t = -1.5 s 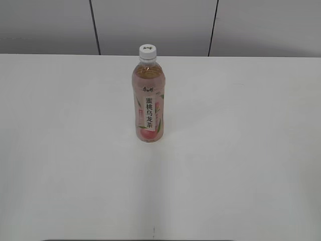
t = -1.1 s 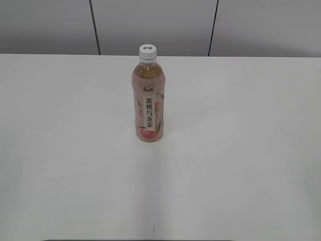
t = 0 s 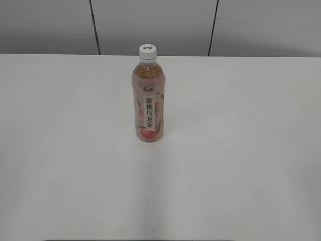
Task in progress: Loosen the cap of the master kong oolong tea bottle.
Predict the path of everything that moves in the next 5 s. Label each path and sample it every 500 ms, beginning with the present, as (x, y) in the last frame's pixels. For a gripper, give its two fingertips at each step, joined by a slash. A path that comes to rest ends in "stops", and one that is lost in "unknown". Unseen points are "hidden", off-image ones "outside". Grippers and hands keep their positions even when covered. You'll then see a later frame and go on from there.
robot's left gripper: outside outside outside (41, 85)/(57, 95) (50, 93)/(66, 104) (63, 108)/(78, 117) (73, 124)/(82, 129) (58, 128)/(69, 131) (53, 126)/(63, 129) (59, 65)/(73, 72) (90, 87)/(105, 96)
robot's right gripper: outside outside outside (310, 58)/outside (298, 57)/outside stops

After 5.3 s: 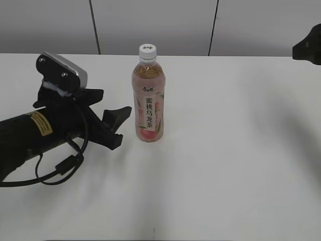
pink oolong tea bottle: (148, 98) (148, 98) (148, 98) (148, 98) (149, 98) (155, 101) stops
white bottle cap: (147, 51) (147, 51) (147, 51) (147, 51) (148, 51) (159, 56) (165, 56) (165, 57) (166, 59) (168, 61) (170, 62)
robot's left gripper: (109, 95)/(128, 107) (122, 104)/(143, 117) (138, 83)/(160, 97) (147, 72)/(168, 86) (152, 81)/(167, 91) (161, 83)/(175, 97) (162, 81)/(175, 96) (162, 82)/(175, 98) (164, 83)/(176, 100) stops
robot's right gripper: (297, 58)/outside (297, 59)/outside (297, 60)/outside (297, 61)/outside (298, 50)/outside (300, 43)/outside (259, 35)/(282, 29) (210, 15)/(238, 27) (174, 26)/(203, 43) (171, 48)/(196, 59) (161, 55)/(187, 65)

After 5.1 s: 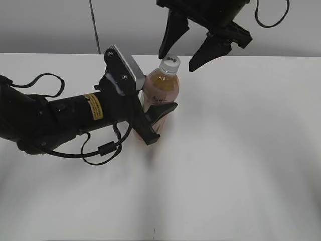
pink oolong tea bottle: (157, 101) (157, 101) (157, 101) (155, 101) (154, 100) (154, 100) (154, 100) (153, 101) (153, 101) (153, 101) (150, 98)
white bottle cap: (170, 63) (170, 63) (172, 64) (169, 63) (168, 62) (167, 62) (167, 62) (167, 62) (168, 64) (166, 62) (162, 58)
robot's left gripper: (164, 83)/(176, 100) (164, 83)/(176, 100) (165, 83)/(177, 101) (162, 82)/(174, 99) (161, 82)/(174, 99) (161, 83)/(174, 99) (161, 83)/(173, 99) (161, 83)/(173, 99) (161, 83)/(173, 100) (161, 83)/(173, 100) (158, 80)/(170, 96)
robot's right gripper: (160, 57)/(186, 68) (157, 64)/(182, 73) (156, 48)/(182, 58) (156, 56)/(180, 64) (159, 57)/(181, 64) (154, 56)/(176, 64) (158, 59)/(172, 64) (160, 61)/(172, 62) (166, 65)/(174, 59) (170, 67)/(170, 57) (164, 61)/(157, 49)

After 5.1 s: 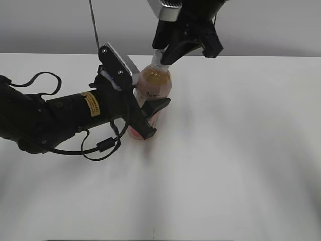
pink oolong tea bottle: (150, 97) (149, 98) (155, 99) (157, 98) (157, 98) (157, 97) (156, 95) (156, 95) (156, 96) (155, 98) (155, 99)
white bottle cap: (161, 58) (162, 60) (168, 60) (169, 60) (170, 60) (169, 59) (168, 57) (168, 57) (169, 58) (169, 60) (171, 62)
robot's left gripper: (158, 80)/(170, 96) (158, 82)/(170, 98) (162, 81)/(174, 98) (164, 80)/(176, 98) (164, 80)/(176, 98) (163, 78)/(176, 95) (163, 78)/(175, 95) (163, 78)/(175, 95) (162, 79)/(175, 96) stops
robot's right gripper: (165, 62)/(158, 50) (169, 64)/(159, 54) (174, 66)/(160, 50) (174, 62)/(167, 37) outside/(177, 5) (147, 8)/(180, 26) (151, 45)/(182, 59) (157, 53)/(179, 63) (156, 61)/(172, 67) (159, 64)/(173, 65) (169, 70)/(173, 61)

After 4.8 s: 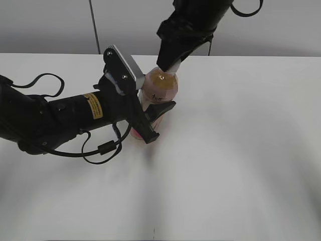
pink oolong tea bottle: (155, 99) (155, 99) (154, 98) (154, 98) (156, 94) (157, 91) (157, 90) (158, 89) (159, 88) (158, 81) (149, 77)
white bottle cap: (171, 62) (170, 61) (170, 60) (169, 59) (171, 53) (174, 47) (176, 40) (179, 26) (199, 18) (215, 19) (228, 48)
robot's left gripper: (162, 81)/(175, 98) (163, 81)/(175, 98) (162, 81)/(174, 98) (162, 80)/(174, 97) (165, 72)/(178, 90) (165, 73)/(178, 90) (165, 70)/(178, 87) (165, 69)/(178, 87) (165, 69)/(179, 85) (163, 61)/(179, 73) (151, 55)/(168, 63)
robot's right gripper: (166, 68)/(175, 62) (172, 71)/(169, 60) (171, 70)/(163, 58) (173, 69)/(163, 57) (176, 60)/(165, 48) (178, 59)/(163, 49) (179, 52)/(165, 42) (179, 38)/(166, 26) (201, 30)/(193, 17) (209, 26)/(213, 16) (218, 57)/(227, 50)

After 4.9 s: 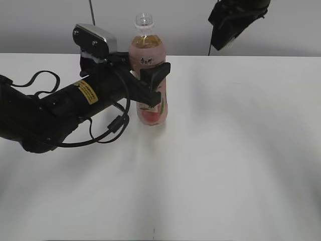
pink oolong tea bottle: (149, 74) (149, 91) (152, 100) (152, 99) (153, 99) (154, 101) stops
white bottle cap: (227, 41) (235, 84) (231, 106) (224, 120) (217, 132) stops
robot's left gripper: (152, 54)/(168, 63) (153, 72)/(169, 80) (156, 79)/(171, 89) (156, 79)/(171, 89) (157, 78)/(172, 88) (158, 79)/(173, 90) (155, 81)/(169, 92) (156, 82)/(171, 94) (156, 82)/(172, 95) (145, 91)/(164, 104) (125, 112)/(145, 124)
robot's right gripper: (217, 48)/(226, 41) (227, 92)/(237, 86) (224, 112)/(233, 108) (216, 135)/(224, 130) (211, 136)/(224, 129) (209, 136)/(226, 128) (207, 136)/(224, 129) (207, 136)/(224, 129) (207, 136)/(223, 129) (207, 136)/(223, 129) (208, 128)/(225, 121)

